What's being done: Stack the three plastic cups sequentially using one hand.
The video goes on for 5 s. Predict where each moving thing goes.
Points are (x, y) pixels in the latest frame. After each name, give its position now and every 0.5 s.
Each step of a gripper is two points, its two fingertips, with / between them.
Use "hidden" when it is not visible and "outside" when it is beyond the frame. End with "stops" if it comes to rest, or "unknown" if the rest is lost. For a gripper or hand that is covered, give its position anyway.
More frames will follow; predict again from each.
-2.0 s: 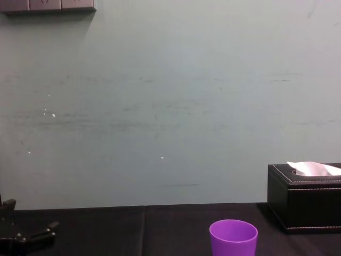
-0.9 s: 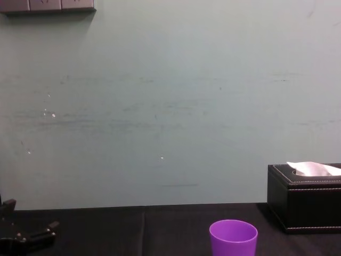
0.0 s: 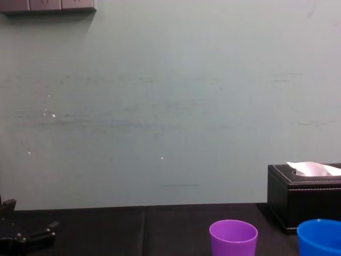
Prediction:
blue plastic cup: (325, 250) (307, 204) (275, 174) (255, 177) (243, 185) (238, 197) (237, 208) (237, 214) (236, 221) (234, 238) (233, 245)
right gripper: outside (294, 208)/(309, 189) (260, 175)/(277, 159) (240, 179)/(257, 163) (228, 186)/(245, 170) (224, 197)/(241, 180) (223, 209)/(240, 191) (223, 216)/(240, 197) (223, 217)/(242, 197) (221, 219)/(245, 195) (222, 220)/(248, 195)

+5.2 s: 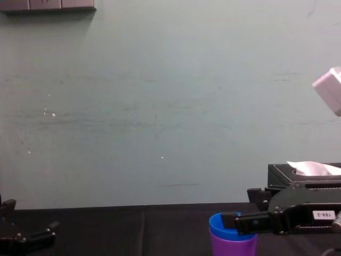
right gripper: (223, 220)/(249, 195) (247, 234)/(267, 206) (269, 255)/(279, 224) outside outside outside outside outside outside outside outside

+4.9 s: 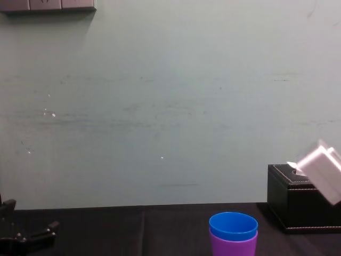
yellow-green plastic cup: hidden (220, 254) (245, 209) (242, 197) (240, 186) (234, 189) (235, 196) (235, 202) (235, 201) (235, 209) (233, 238)
right gripper: outside (205, 255)/(224, 255) (231, 214)/(248, 194) (228, 201)/(245, 183) (226, 188)/(243, 173) (220, 191)/(238, 175) (222, 199)/(239, 182) (222, 205)/(240, 188) (222, 204)/(240, 187) (222, 204)/(241, 187) (220, 206)/(246, 187)

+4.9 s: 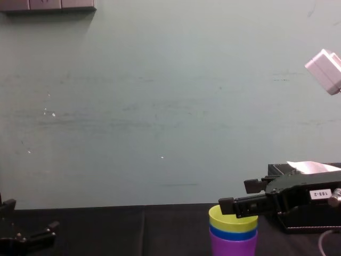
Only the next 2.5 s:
right gripper: (220, 206)/(246, 187) (236, 200)/(263, 182) (278, 200)/(306, 181) (315, 217)/(340, 197) (317, 221)/(340, 201) (316, 220)/(340, 199)

